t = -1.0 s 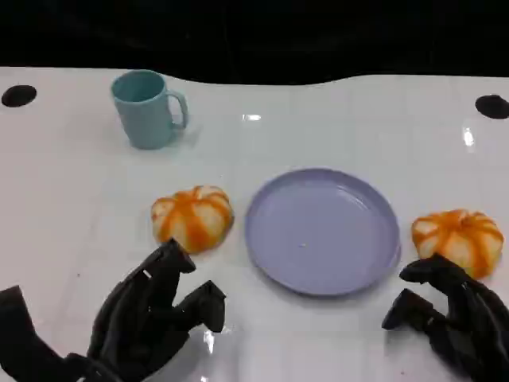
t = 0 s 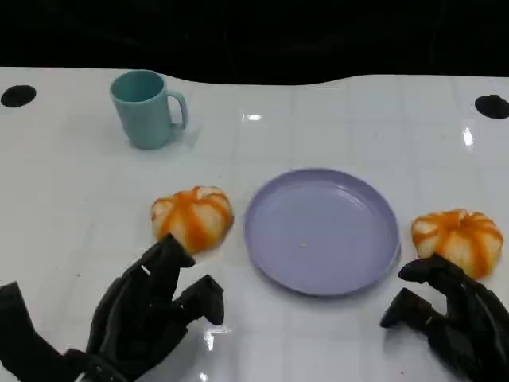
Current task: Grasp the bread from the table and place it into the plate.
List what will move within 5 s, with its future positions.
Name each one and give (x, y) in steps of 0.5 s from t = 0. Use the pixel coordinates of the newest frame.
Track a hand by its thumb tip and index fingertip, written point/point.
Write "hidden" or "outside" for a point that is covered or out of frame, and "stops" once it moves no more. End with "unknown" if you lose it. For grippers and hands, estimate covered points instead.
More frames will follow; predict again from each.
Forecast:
orange striped bread roll: (192, 220) (192, 220) (192, 220) (192, 220) (192, 220) (192, 220) (192, 220) (194, 219) (196, 208) (197, 192) (198, 176)
left robot hand: (216, 321)/(192, 263) (223, 276)/(216, 209) (214, 259)/(221, 175) (195, 260)/(218, 165) (187, 257)/(212, 172) (189, 254)/(208, 174) (192, 253)/(208, 185) (194, 249)/(211, 191) (196, 237)/(212, 182) (198, 223)/(209, 168) (200, 208)/(207, 153)

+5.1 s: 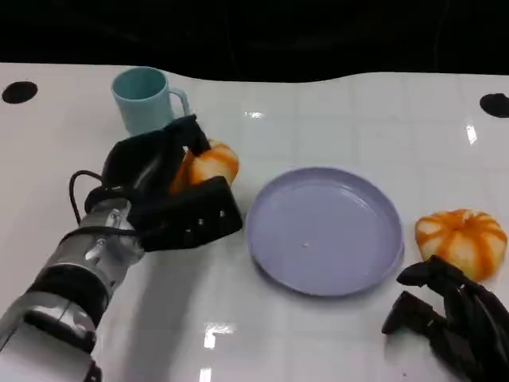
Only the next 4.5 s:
orange striped bread roll: (198, 173) (251, 172) (291, 194) (309, 213) (294, 229) (292, 234) stops
left robot hand: (200, 205)/(206, 150) (248, 203)/(260, 147) (285, 225)/(303, 167) (309, 234)/(331, 172) (316, 224)/(339, 153) (291, 205)/(314, 137) (265, 201)/(266, 137) (250, 243)/(218, 185) (223, 304)/(194, 244) (218, 325)/(189, 267)

